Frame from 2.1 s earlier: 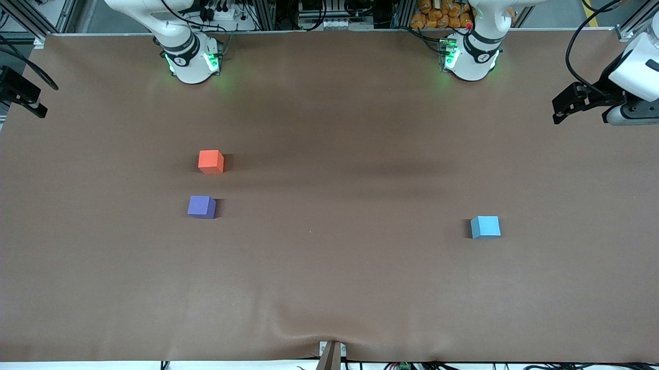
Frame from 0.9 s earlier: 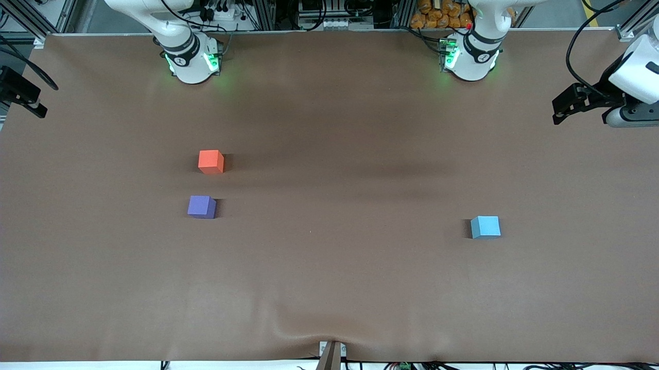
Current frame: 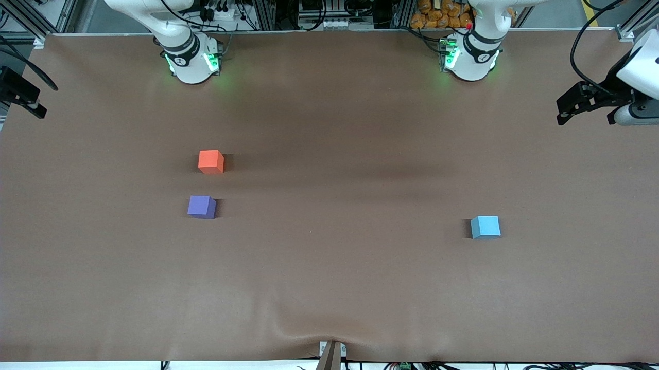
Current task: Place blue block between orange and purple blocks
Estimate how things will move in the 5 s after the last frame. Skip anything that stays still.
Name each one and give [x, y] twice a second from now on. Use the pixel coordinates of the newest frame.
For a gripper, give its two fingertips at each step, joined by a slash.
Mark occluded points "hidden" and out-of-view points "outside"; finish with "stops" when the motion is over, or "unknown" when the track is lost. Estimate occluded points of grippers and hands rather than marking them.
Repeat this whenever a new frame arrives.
robot's left gripper: [560, 122]/[607, 121] [554, 132]/[599, 131] [536, 148]/[579, 149] [522, 169]/[561, 170] [497, 202]/[531, 203] [483, 218]/[513, 219] [477, 221]/[506, 220] [480, 227]/[509, 226] [480, 229]/[508, 227] [474, 231]/[502, 229] [474, 231]/[492, 230]

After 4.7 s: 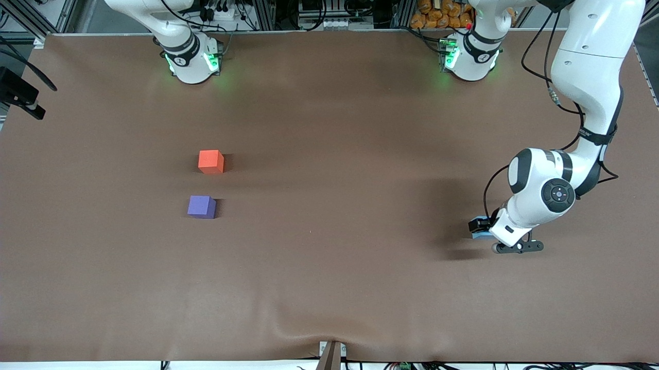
blue block: [486, 227] [476, 232] [409, 208] [336, 183] [299, 178] stops
robot's left gripper: [473, 231]/[499, 229] [468, 233]/[486, 233] [406, 217]/[425, 221] [317, 176]/[335, 180] [287, 173]/[304, 177] [276, 172]/[303, 179] [326, 191]/[363, 190] [443, 208]/[484, 199] [518, 184]/[562, 172] [574, 161]/[621, 153] [584, 156]/[627, 147]
robot's right gripper: outside/[42, 116] outside/[42, 116] outside/[42, 116] [6, 130]/[53, 129] [49, 154]/[90, 153] [108, 179]/[143, 174] [176, 186]/[210, 181] [252, 192]/[282, 188] [275, 185]/[303, 182] [280, 187]/[307, 185] [283, 182]/[303, 182]

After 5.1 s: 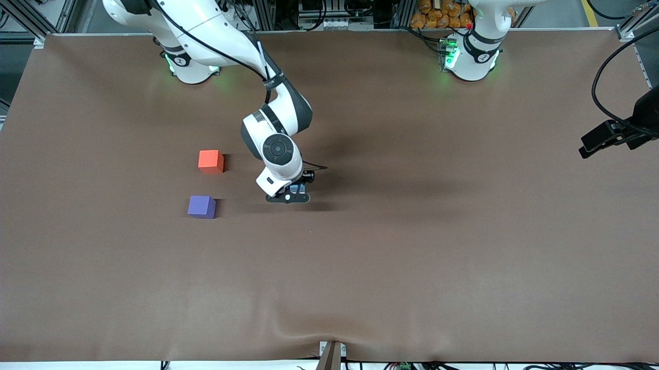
blue block: [295, 181] [263, 188] [237, 188] [215, 185] [197, 183] [199, 183] [203, 184] stops
robot's left gripper: [584, 155]/[627, 146] [588, 139]/[634, 134] [586, 133]/[632, 127] [585, 132]/[631, 127] [584, 131]/[631, 126] [570, 130]/[616, 127] [570, 131]/[617, 127] [570, 131]/[617, 128] [570, 132]/[616, 129] [569, 134]/[616, 131] [567, 136]/[613, 134]
robot's right gripper: [285, 183]/[302, 183] [268, 189]/[286, 189] [199, 186]/[217, 185] [185, 183]/[202, 183] [186, 183]/[203, 183] [188, 183]/[205, 184] [192, 184]/[208, 185] [196, 184]/[213, 184] [188, 183]/[214, 184] [146, 209]/[178, 209] [72, 206]/[112, 208]

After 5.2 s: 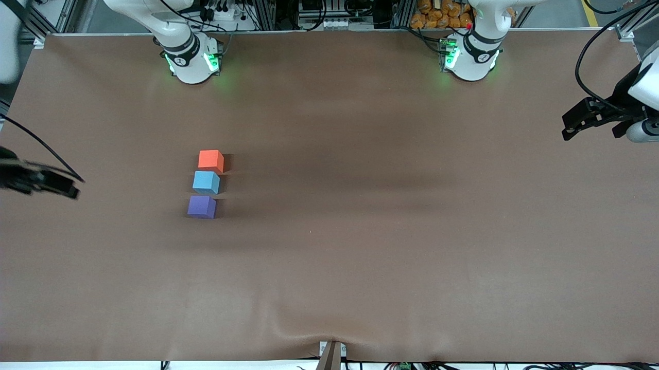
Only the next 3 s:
robot's left gripper: [566, 137]/[612, 134] [566, 138]/[612, 135] [560, 137]/[606, 135] [560, 139]/[606, 137] [555, 149]/[601, 147] [546, 146]/[590, 145] [549, 138]/[593, 135]
robot's right gripper: [36, 192]/[78, 196] [6, 135]/[52, 138] [17, 126]/[60, 130] [11, 121]/[56, 125] [5, 121]/[52, 122] stops

